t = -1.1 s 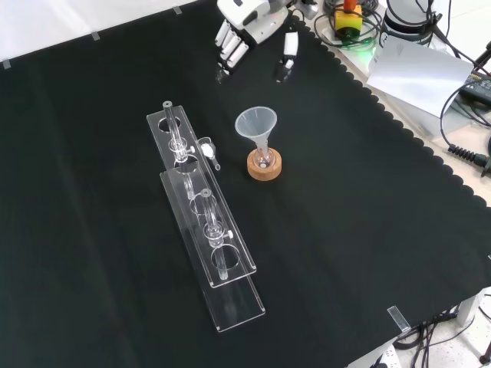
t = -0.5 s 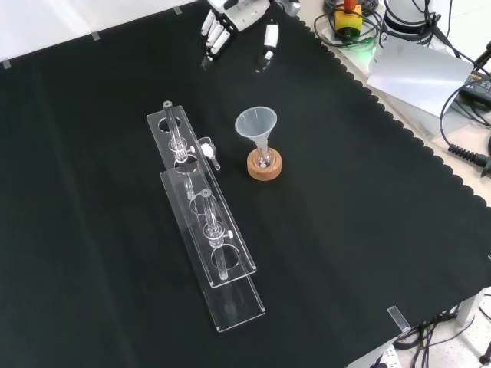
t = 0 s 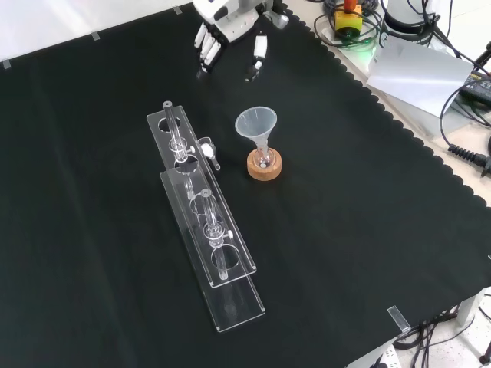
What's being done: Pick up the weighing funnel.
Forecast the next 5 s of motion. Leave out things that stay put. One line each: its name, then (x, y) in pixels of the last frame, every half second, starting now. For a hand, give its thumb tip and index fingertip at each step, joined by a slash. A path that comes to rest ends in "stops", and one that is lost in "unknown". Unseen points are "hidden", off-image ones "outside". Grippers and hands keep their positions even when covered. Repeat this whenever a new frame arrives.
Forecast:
white five-fingered robot hand: (249, 80)/(199, 77) (240, 99)/(194, 99) (233, 115)/(190, 115) (228, 123)/(189, 124) (223, 131)/(187, 132) (218, 138)/(186, 139) (216, 142)/(186, 142) (217, 144)/(188, 144) (219, 145)/(190, 145) stops

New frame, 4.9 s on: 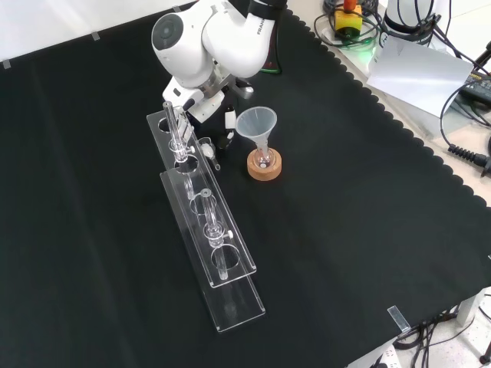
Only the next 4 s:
glass weighing funnel with white powder: (209, 152) (208, 151) (208, 151) (208, 152) (208, 152) (208, 151) (207, 142) (205, 125) (204, 111)
white five-fingered robot hand: (219, 148)/(192, 148) (218, 148)/(193, 148) (217, 148)/(195, 148) (217, 148)/(194, 148) (218, 150)/(196, 150) (218, 150)/(196, 149) (217, 141)/(195, 141) (216, 124)/(193, 124) (216, 111)/(193, 111)

